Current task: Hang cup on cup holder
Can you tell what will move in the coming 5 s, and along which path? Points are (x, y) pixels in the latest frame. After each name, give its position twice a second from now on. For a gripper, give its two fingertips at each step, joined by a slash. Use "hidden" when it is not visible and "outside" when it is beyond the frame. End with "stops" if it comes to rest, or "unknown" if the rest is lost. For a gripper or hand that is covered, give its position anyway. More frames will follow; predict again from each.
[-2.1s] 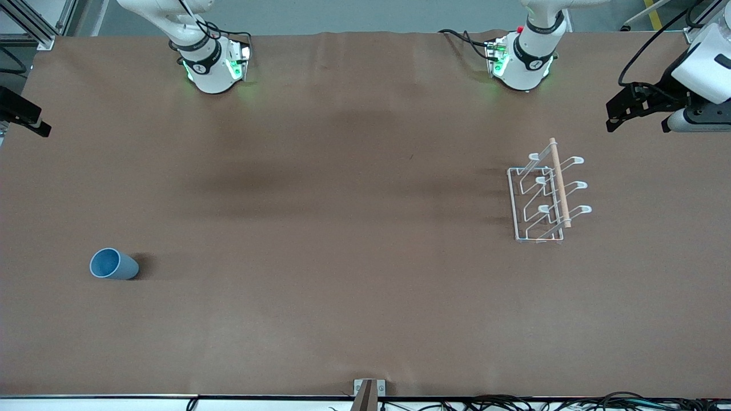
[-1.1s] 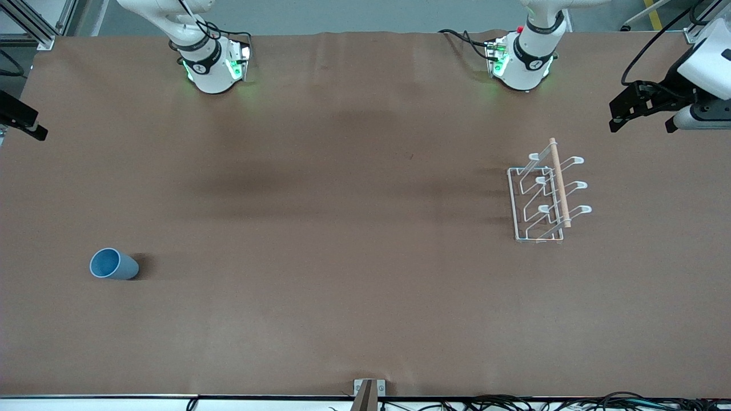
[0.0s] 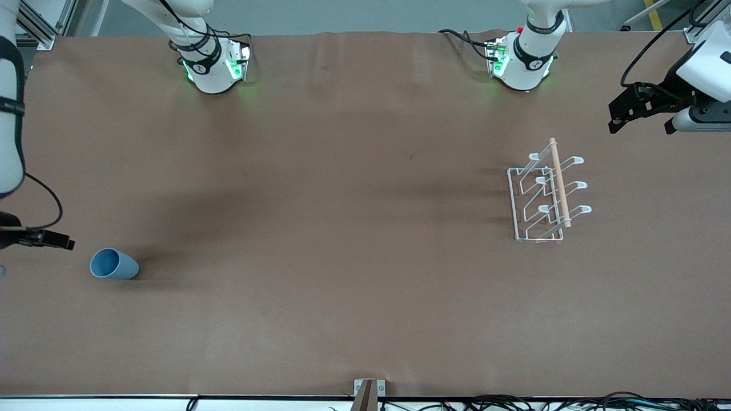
blue cup: (114, 264) (114, 264) (114, 264) (123, 257) (145, 241) (186, 217) (245, 183) (278, 159) (295, 151) (303, 147) (309, 143)
robot's left gripper: (613, 130)/(664, 130) (613, 130)/(664, 131) (612, 130)/(664, 131) (612, 130)/(664, 131) (612, 130)/(664, 131) (611, 130)/(663, 131) (609, 129)/(661, 132) (575, 125)/(625, 135) (456, 95)/(498, 119) (356, 84)/(387, 115) (306, 93)/(331, 127)
robot's right gripper: (31, 240)/(68, 244) (61, 258)/(93, 262) (80, 259)/(106, 263) (101, 263)/(104, 263) (96, 256)/(98, 256) (168, 222)/(169, 221) (237, 187)/(238, 186) (267, 164)/(268, 163) (283, 159)/(284, 158) (289, 156)/(290, 155) (298, 150)/(299, 149)

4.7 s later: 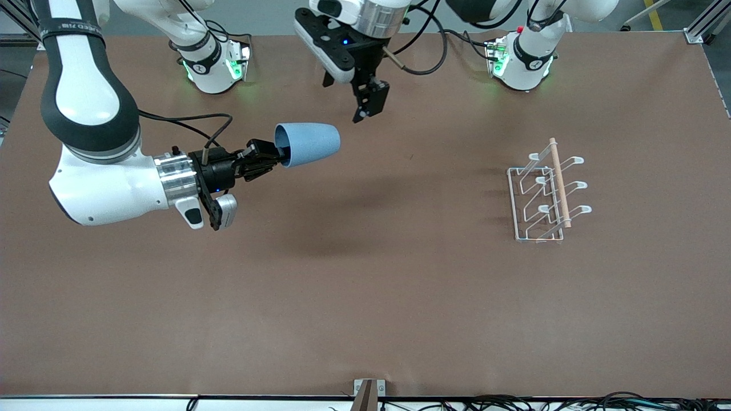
blue cup: (307, 144) (310, 143) (310, 139) (310, 137) (318, 141) (372, 157) (471, 178) (555, 189) (591, 196) (587, 199) (577, 198)
robot's left gripper: (328, 86)/(356, 119) (303, 102)/(325, 137) (306, 116)/(323, 151) (307, 129)/(322, 161) (309, 134)/(322, 161) (367, 146)/(381, 173) (472, 167)/(486, 195) (568, 179)/(583, 209) (605, 182)/(616, 213) (591, 189)/(595, 218) (582, 187)/(586, 215)
robot's right gripper: (295, 152)/(296, 151) (298, 150)/(299, 149) (298, 146)/(299, 144) (300, 144)/(300, 142) (299, 145)/(301, 141) (275, 163)/(287, 149) (175, 200)/(198, 192) (93, 198)/(132, 190) (50, 184)/(97, 175) (19, 132)/(72, 123) (10, 112)/(64, 107)

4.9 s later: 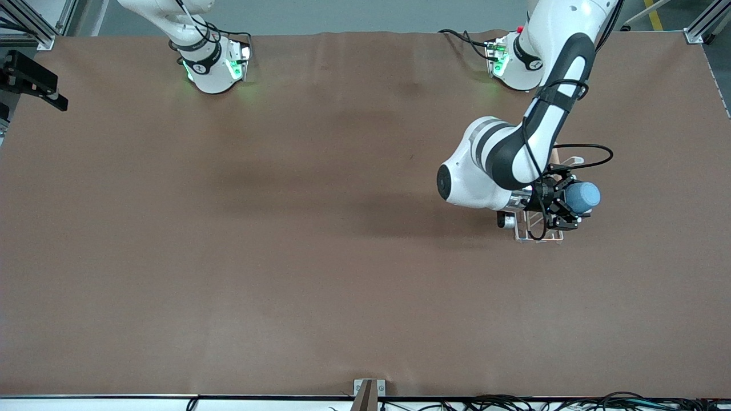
blue cup: (579, 198) (568, 199) (559, 200) hidden hidden hidden hidden (532, 215) stops
robot's left gripper: (585, 187)/(589, 215) (571, 189)/(574, 216) (565, 188)/(569, 214) (562, 186)/(567, 216) (564, 189)/(571, 222) (577, 192)/(591, 225) (576, 189)/(606, 220) (532, 184)/(575, 202) (543, 179)/(593, 190) (568, 172)/(619, 173) (588, 165)/(637, 160)
robot's right gripper: (11, 113)/(66, 106) (10, 121)/(62, 120) (11, 121)/(62, 120) (10, 123)/(62, 123) (10, 127)/(61, 129) stops

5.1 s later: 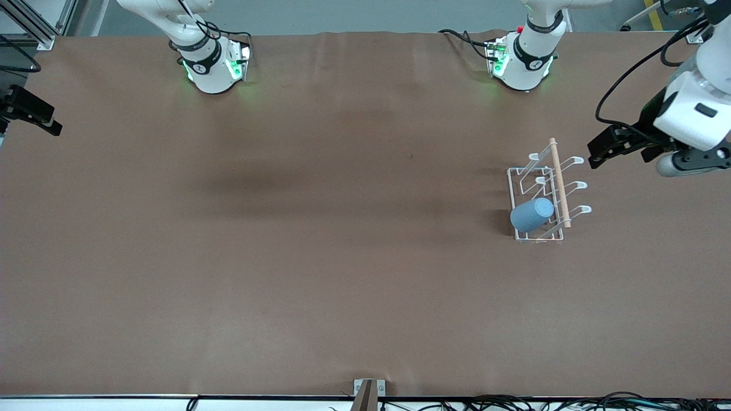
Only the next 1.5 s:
robot's left gripper: (594, 164)/(643, 158) (597, 148)/(645, 142) (608, 133)/(656, 125) (608, 130)/(658, 125)

